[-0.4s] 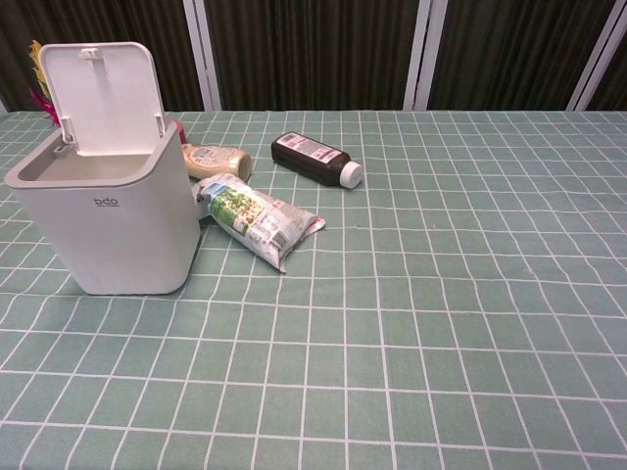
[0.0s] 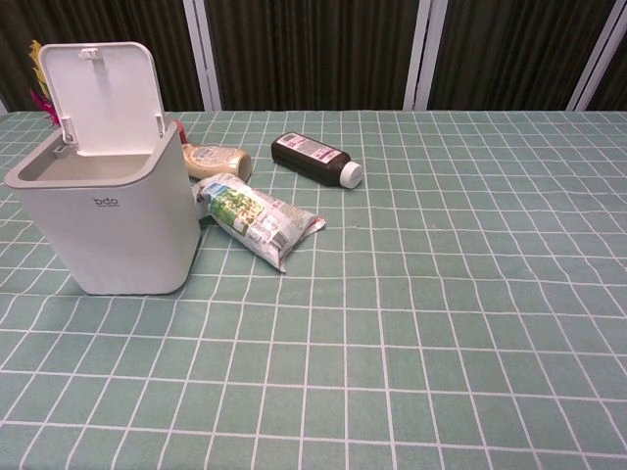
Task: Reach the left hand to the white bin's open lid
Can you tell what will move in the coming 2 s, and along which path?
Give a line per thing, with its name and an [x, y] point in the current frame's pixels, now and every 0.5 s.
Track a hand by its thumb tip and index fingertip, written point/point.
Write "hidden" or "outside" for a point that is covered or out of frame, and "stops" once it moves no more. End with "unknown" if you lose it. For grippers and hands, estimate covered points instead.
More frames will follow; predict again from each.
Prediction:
white bin lid: [105, 99] [105, 99] [105, 99] [99, 100] [95, 153]
left black robot hand: outside outside [72, 60]/[101, 36] [56, 78]/[84, 53] [30, 159]/[84, 157]

